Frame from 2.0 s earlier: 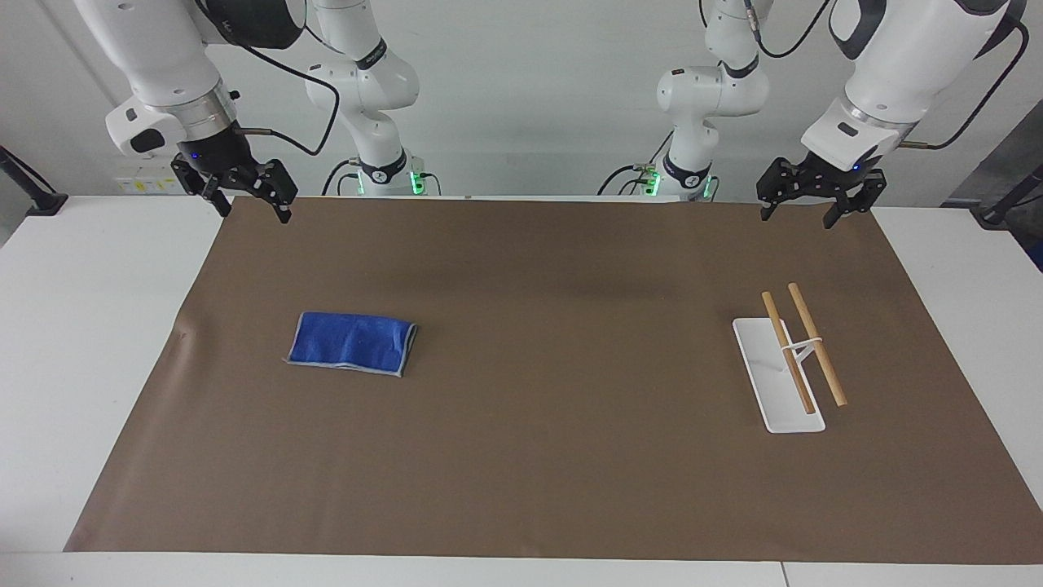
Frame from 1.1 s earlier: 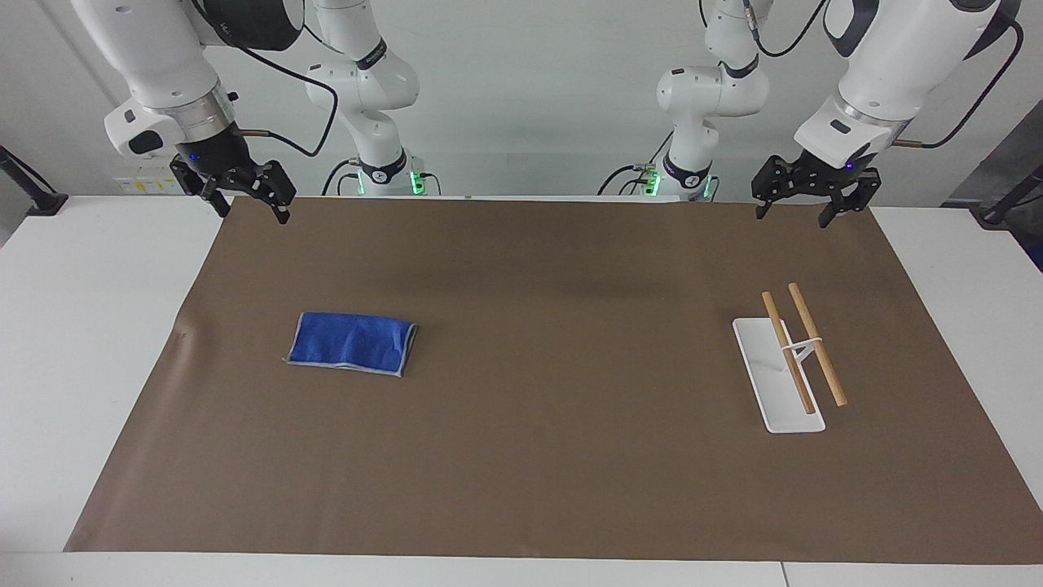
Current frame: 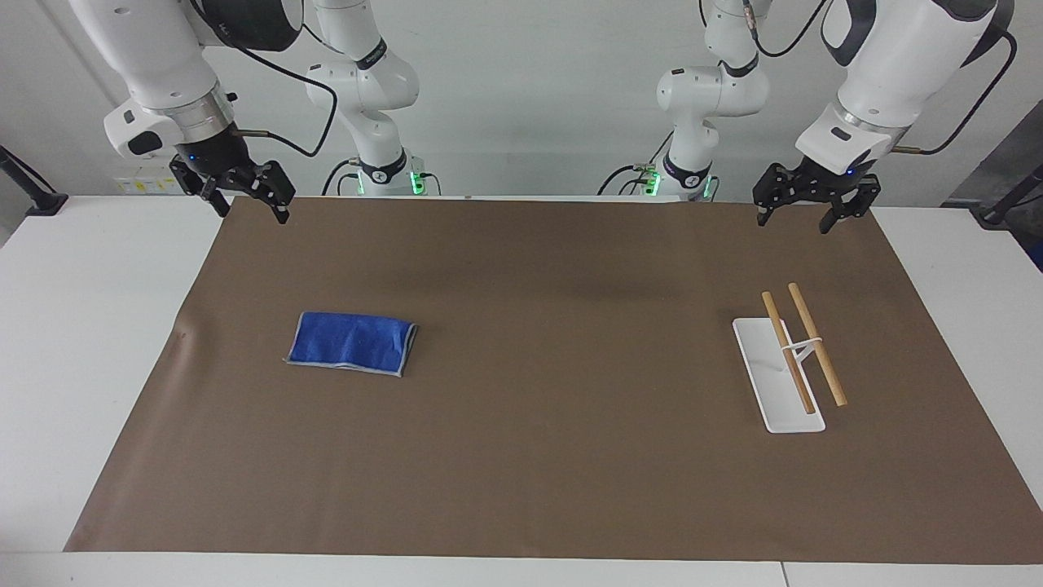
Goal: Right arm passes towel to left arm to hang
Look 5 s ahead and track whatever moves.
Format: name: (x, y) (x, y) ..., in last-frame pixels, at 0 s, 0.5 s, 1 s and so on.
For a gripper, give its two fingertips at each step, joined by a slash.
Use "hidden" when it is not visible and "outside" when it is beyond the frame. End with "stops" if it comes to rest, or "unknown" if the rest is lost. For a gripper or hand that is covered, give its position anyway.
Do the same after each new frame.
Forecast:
robot's right gripper: (226, 212)/(282, 219) (225, 213)/(279, 220) (227, 213)/(282, 220) (226, 215)/(281, 221) (229, 221)/(283, 227) (287, 283)/(338, 285) (317, 330)/(363, 331) (324, 336)/(367, 338) (331, 339)/(372, 341) (332, 340)/(373, 342) (348, 345)/(358, 345)

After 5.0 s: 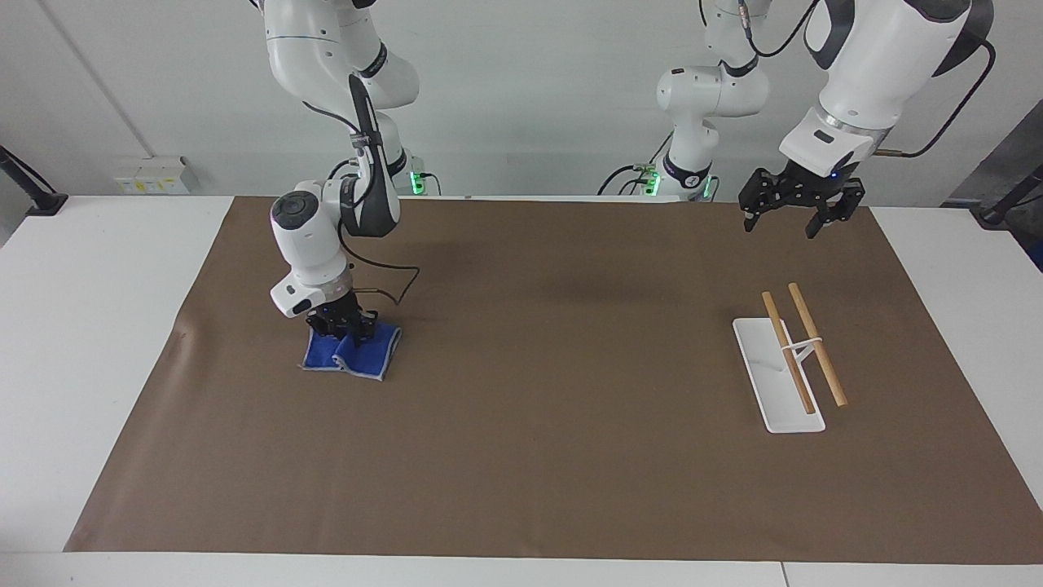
blue towel: (350, 347) (363, 354) (391, 335) (438, 286) (487, 256) (511, 252) (520, 253) (517, 254) (518, 254) (526, 263) (541, 278)
robot's left gripper: (751, 228)/(808, 233) (752, 228)/(809, 233) (752, 230)/(809, 233) (729, 238)/(776, 240) (665, 245)/(701, 242) (584, 232)/(612, 226) (552, 241)/(568, 233) (522, 256)/(536, 248) (530, 269)/(533, 267) (545, 276)/(545, 276) (560, 283)/(560, 283)
robot's right gripper: (348, 345)/(359, 345) (358, 344)/(364, 344) (387, 321)/(393, 320) (435, 269)/(441, 267) (486, 242)/(490, 239) (507, 247)/(509, 244) (516, 247)/(517, 244) (516, 248)/(517, 245) (515, 248)/(517, 245) (516, 254)/(517, 251) (490, 283)/(515, 265)

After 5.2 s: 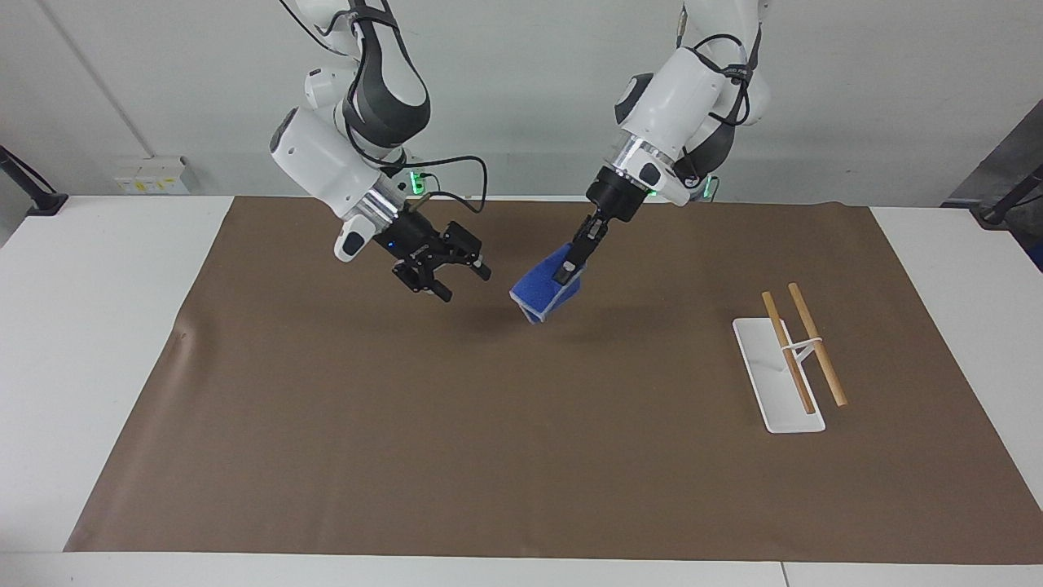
blue towel: (548, 284) (581, 301) (628, 321) (687, 341) (760, 354) (784, 355) (808, 355) (819, 353) (826, 349) (825, 352) (803, 362)
robot's left gripper: (560, 283)/(560, 282) (594, 299)/(594, 299) (639, 319)/(639, 319) (722, 342)/(721, 342) (795, 353)/(795, 353) (822, 356)/(821, 355) (867, 352)/(866, 352) (888, 347)/(887, 346) (895, 344)/(893, 344) (903, 344)/(894, 341) (926, 337)/(872, 317)
robot's right gripper: (451, 297)/(487, 277) (365, 316)/(414, 308) (309, 287)/(363, 286) (269, 239)/(326, 240) (240, 222)/(295, 226) (229, 208)/(285, 215) (231, 201)/(287, 208) (233, 203)/(289, 209) (247, 222)/(302, 228) stops

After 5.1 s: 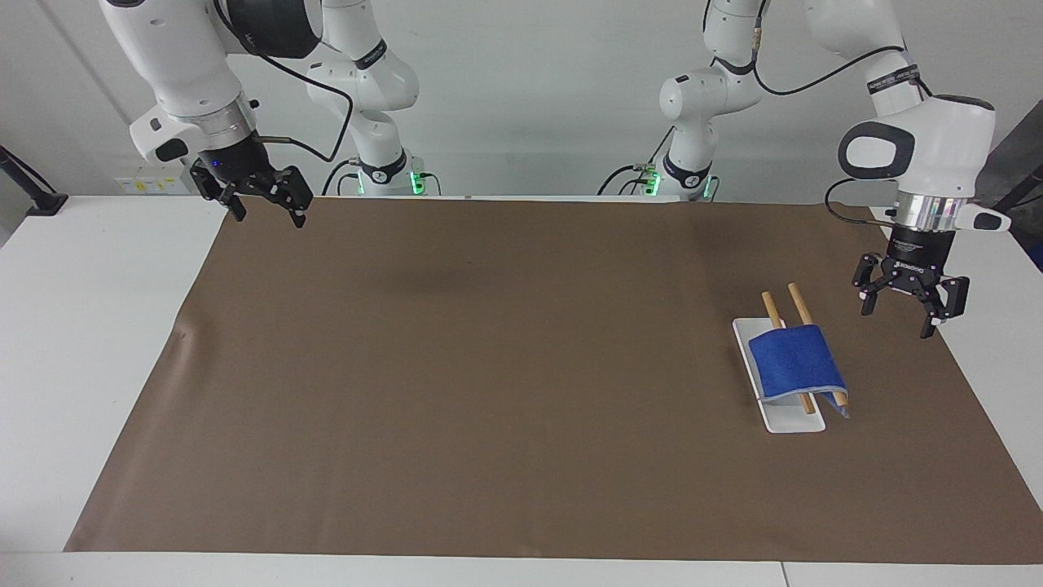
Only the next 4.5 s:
robot's left gripper: (928, 334)/(873, 314) (931, 326)/(878, 302) (841, 331)/(810, 301) (751, 321)/(752, 294) (745, 311)/(777, 298) (777, 273)/(829, 272) (802, 236)/(862, 235) (792, 213)/(852, 217) (795, 207)/(855, 211) (798, 204)/(856, 205)

